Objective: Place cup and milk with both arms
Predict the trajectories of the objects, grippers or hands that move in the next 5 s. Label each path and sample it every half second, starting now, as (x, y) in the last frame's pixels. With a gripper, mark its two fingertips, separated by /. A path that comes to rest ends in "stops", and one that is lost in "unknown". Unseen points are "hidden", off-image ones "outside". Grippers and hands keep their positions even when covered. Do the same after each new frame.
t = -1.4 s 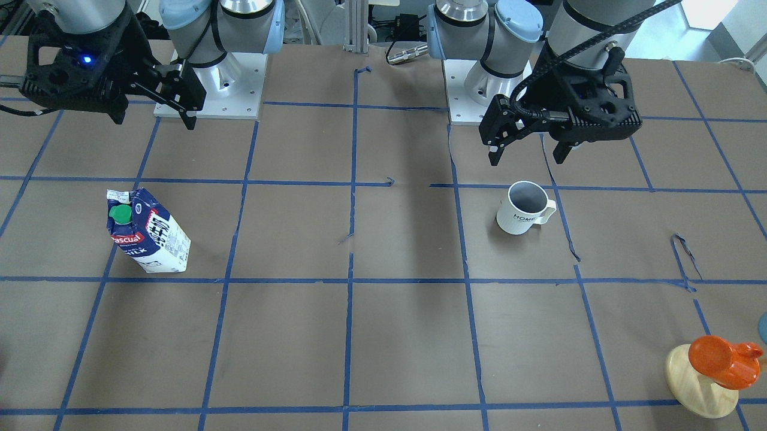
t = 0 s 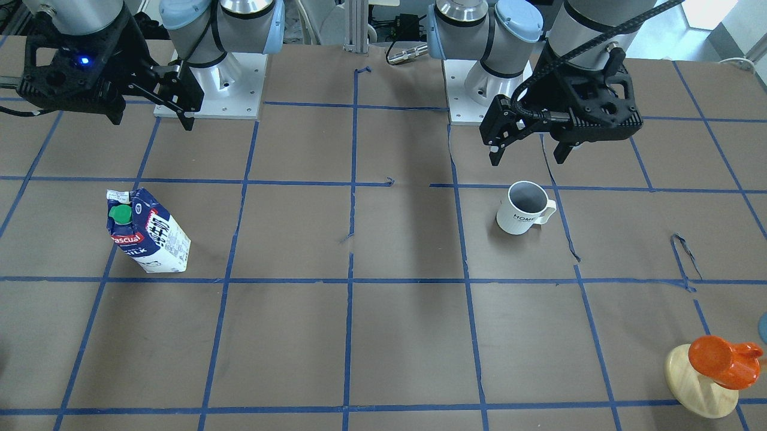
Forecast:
white mug: (524, 208) (524, 208) (524, 208) (524, 208) (524, 208) (524, 208) (524, 208) (521, 211) (506, 230) (424, 221) (363, 214)
robot's left gripper: (555, 159)/(496, 162) (554, 159)/(496, 161) (554, 152)/(496, 155) (550, 151)/(494, 154) (541, 176)/(493, 178) (532, 197)/(491, 193) (524, 201)/(499, 198) (512, 204)/(509, 204) (490, 224)/(488, 224) (401, 231)/(399, 232) (339, 209)/(336, 210)
robot's right gripper: (190, 126)/(124, 121) (190, 126)/(124, 121) (189, 126)/(124, 120) (186, 125)/(120, 119) (162, 126)/(95, 126) (129, 174)/(68, 175) (143, 206)/(86, 207) (149, 218)/(95, 219) (154, 219)/(102, 220) (155, 218)/(110, 218) (149, 216)/(124, 216)

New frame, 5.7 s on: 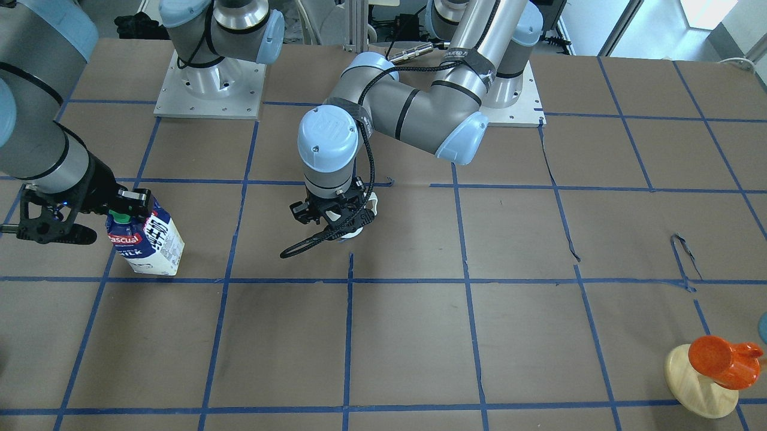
blue and white milk carton: (145, 233) (194, 227) (243, 220) (270, 216) (289, 212) (305, 210) stops
robot's left gripper: (338, 211)/(319, 220) (363, 211)/(317, 224) (444, 193)/(390, 191) (504, 141)/(448, 135) (522, 152)/(466, 147) (545, 167)/(485, 164) stops
robot's right gripper: (148, 218)/(129, 217) (197, 211)/(179, 210) (246, 200)/(228, 200) (282, 190)/(264, 192) (303, 188)/(286, 189) (310, 191)/(294, 191) (315, 191)/(286, 192) (311, 190)/(260, 191) (275, 176)/(218, 178) (218, 139)/(158, 141) (209, 129)/(149, 130)

